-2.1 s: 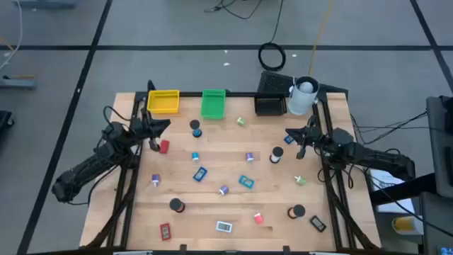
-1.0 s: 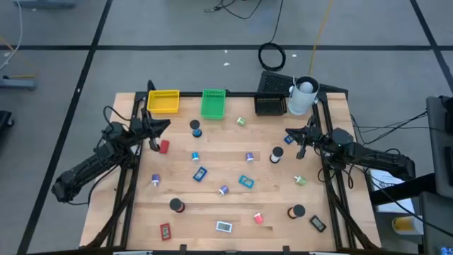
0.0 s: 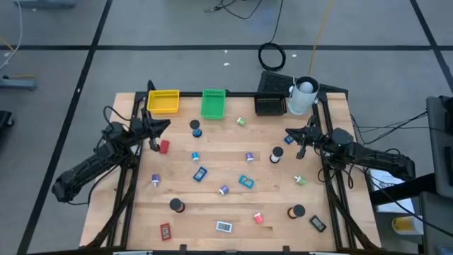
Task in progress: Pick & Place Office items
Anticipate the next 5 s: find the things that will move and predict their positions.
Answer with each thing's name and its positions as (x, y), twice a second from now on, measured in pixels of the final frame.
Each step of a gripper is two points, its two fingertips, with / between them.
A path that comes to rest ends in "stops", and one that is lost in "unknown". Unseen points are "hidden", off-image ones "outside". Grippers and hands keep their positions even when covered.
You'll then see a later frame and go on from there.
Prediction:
robot's right gripper: (284, 133)/(284, 133) (284, 133)/(284, 133) (284, 133)/(284, 133) (284, 133)/(284, 133) (284, 133)/(284, 133) (290, 131)/(290, 131) (280, 123)/(280, 123) (265, 124)/(265, 123) (255, 133)/(255, 133) (246, 149)/(250, 145) (248, 157)/(254, 151)

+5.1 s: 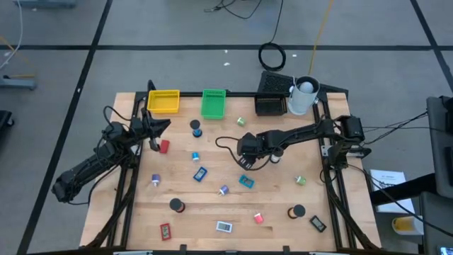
small purple and white stamp: hidden hidden hidden (260, 159) (266, 161) hidden hidden hidden (268, 131) hidden hidden
robot's right gripper: (248, 157)/(254, 150) (246, 157)/(253, 150) (246, 159)/(251, 153) (249, 154)/(250, 151) (257, 163)/(260, 153) (256, 165)/(259, 156) (258, 163)/(260, 157) (259, 162)/(261, 157) (253, 138)/(256, 133) (259, 99)/(264, 97) (258, 102)/(262, 101)

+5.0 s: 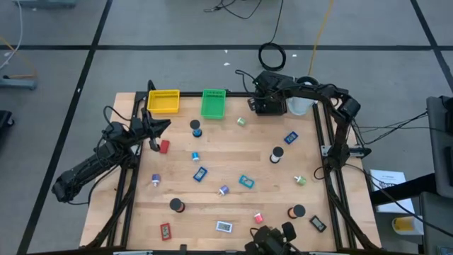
robot's left gripper: (170, 120)/(171, 122) (170, 120)/(171, 122) (170, 120)/(171, 122) (170, 120)/(171, 122) (166, 115)/(167, 117) (179, 121)/(179, 121) (187, 120)/(188, 122) (190, 118)/(196, 127) (195, 116)/(203, 129) (192, 115)/(201, 127) (195, 120)/(201, 131)
robot's right gripper: (258, 102)/(263, 101) (257, 101)/(264, 98) (252, 102)/(253, 101) (251, 114)/(251, 114) stops

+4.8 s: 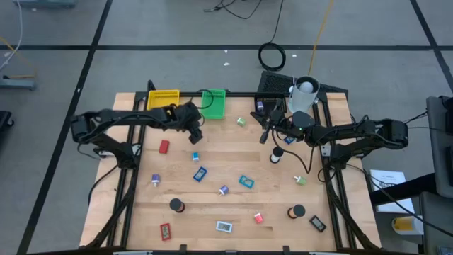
robot's left gripper: (194, 119)/(201, 132) (195, 121)/(200, 128) (173, 93)/(180, 97) (155, 88)/(163, 90) (155, 93)/(163, 92) (155, 95)/(163, 93) (154, 96)/(164, 94) (153, 90)/(165, 91) (170, 95)/(173, 97) (166, 101)/(166, 101) (164, 100)/(165, 100)

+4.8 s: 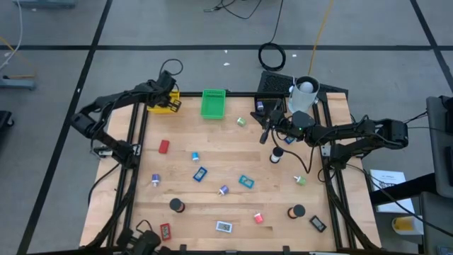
robot's left gripper: (165, 100)/(166, 100) (165, 101)/(165, 101) (163, 99)/(163, 100) (162, 99)/(162, 100) (174, 98)/(174, 98) (196, 114)/(196, 114) (198, 131)/(198, 131) (198, 137)/(198, 138) stops
robot's right gripper: (251, 113)/(251, 113) (251, 113)/(251, 113) (251, 113)/(251, 113) (251, 113)/(251, 113) (251, 113)/(251, 113) (250, 115)/(251, 115) (251, 133)/(251, 133) (248, 172)/(250, 167) (248, 184)/(253, 173) (245, 185)/(250, 175) (244, 182)/(245, 179)

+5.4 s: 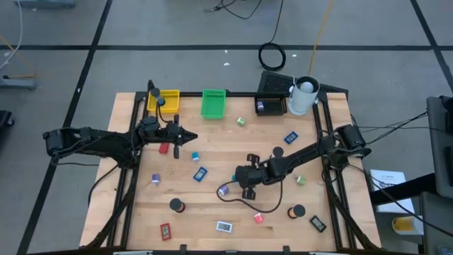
teal rectangular box: (239, 179) (225, 144) (217, 106) (217, 95) (216, 97) (216, 99) stops
robot's left gripper: (198, 136)/(198, 137) (198, 136)/(198, 137) (198, 135)/(198, 137) (198, 135)/(198, 137) (198, 135)/(198, 137) (198, 135)/(198, 137) (198, 135)/(198, 137) (198, 135)/(198, 137) (198, 135)/(198, 137) (198, 134)/(198, 136) (204, 143)/(204, 144)
robot's right gripper: (239, 179)/(240, 176) (223, 146)/(224, 143) (219, 103)/(220, 101) (216, 96)/(217, 94) (215, 97)/(216, 94) (217, 94)/(219, 91) (219, 99)/(219, 99) (252, 109)/(252, 109) (264, 126)/(264, 126) (263, 143)/(263, 143) (266, 153)/(266, 153)

